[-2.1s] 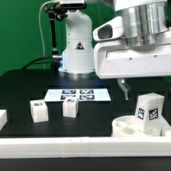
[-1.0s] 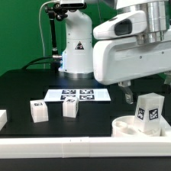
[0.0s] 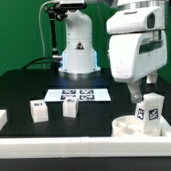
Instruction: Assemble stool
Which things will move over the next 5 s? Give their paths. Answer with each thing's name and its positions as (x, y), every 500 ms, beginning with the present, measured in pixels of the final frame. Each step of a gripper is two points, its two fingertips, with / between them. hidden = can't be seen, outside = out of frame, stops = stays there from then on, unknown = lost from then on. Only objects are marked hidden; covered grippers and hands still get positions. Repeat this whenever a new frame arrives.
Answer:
white stool leg: (149, 114) (149, 114) (149, 114) (148, 113) (146, 113) (142, 113) (141, 113) (139, 114) (140, 115) (143, 115) (148, 115)
round white stool seat: (137, 130) (137, 130) (136, 130) (135, 129) (133, 129) (130, 128) (130, 128) (129, 128) (131, 128) (134, 129) (136, 130)
gripper: (140, 100)/(150, 93) (146, 105)/(138, 98) (154, 111)/(136, 103) (148, 110)/(138, 105) (142, 110)/(136, 105) (135, 110)/(136, 105) (132, 109)/(140, 105) (128, 109)/(142, 106) (129, 109)/(145, 107) (132, 109)/(149, 108) (143, 108)/(159, 109)

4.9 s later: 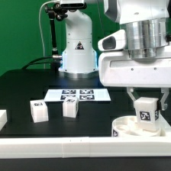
white stool leg: (147, 115) (150, 114) (151, 114) (150, 115) stops
gripper: (142, 108)/(159, 109) (148, 107)/(160, 110) (153, 106)/(161, 110) (150, 101)/(168, 107) (148, 97)/outside (140, 100)/outside (129, 105)/(163, 101) (129, 107)/(159, 100) (135, 107)/(158, 99) (143, 108)/(153, 99) (147, 109)/(146, 100)

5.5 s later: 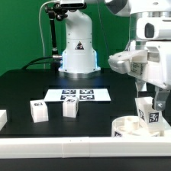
white stool leg: (150, 115) (150, 115) (148, 115) (147, 115) (149, 115) (150, 115) (151, 114) (152, 114) (152, 114) (153, 115) (154, 115)
gripper: (158, 108)/(143, 100) (158, 110)/(144, 103) (154, 109)/(146, 105) (149, 110)/(149, 105) (147, 110)/(153, 106) (145, 110)/(156, 106) (144, 109)/(160, 107) (144, 108)/(161, 108) (144, 107)/(162, 108) (147, 107)/(161, 110) (150, 106)/(161, 110)

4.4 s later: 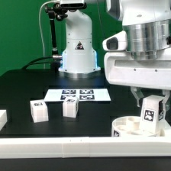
white stool leg: (152, 115) (154, 115) (156, 115) (157, 115) (157, 116) (157, 118) (156, 120) (155, 121) (150, 120) (146, 119) (146, 119)
round white stool seat: (136, 130) (136, 130) (136, 130) (136, 130) (136, 130) (136, 129) (136, 125) (135, 124) (134, 126) (133, 129) (133, 129)
gripper: (146, 107)/(161, 109) (150, 106)/(161, 110) (152, 106)/(160, 111) (157, 97)/outside (153, 98)/outside (153, 100)/outside (152, 102)/outside (147, 107)/outside (142, 107)/(169, 100) (132, 104)/(160, 97) (132, 107)/(158, 100)

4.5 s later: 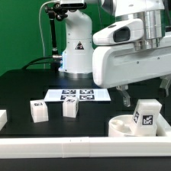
white stool leg: (146, 119) (146, 119) (146, 119) (146, 119) (146, 119) (146, 119) (146, 117) (143, 117) (141, 117) stops
gripper: (132, 104)/(160, 97) (132, 107)/(158, 100) (132, 110)/(150, 102) (143, 110)/(145, 102) (151, 113)/(140, 104) (151, 114)/(141, 105) (146, 112)/(140, 107) (141, 112)/(140, 106) (137, 111)/(142, 107) (132, 111)/(144, 107) (132, 110)/(147, 108)

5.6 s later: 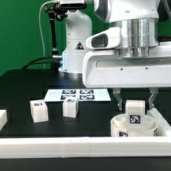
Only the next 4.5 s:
gripper: (127, 109)/(145, 109) (121, 109)/(149, 110) (104, 94)/(135, 94) (104, 93)/(135, 93) (72, 91)/(102, 90) (64, 93)/(93, 92) (54, 102)/(80, 103) (56, 101)/(81, 101) (55, 99)/(79, 100) (55, 102)/(79, 100)

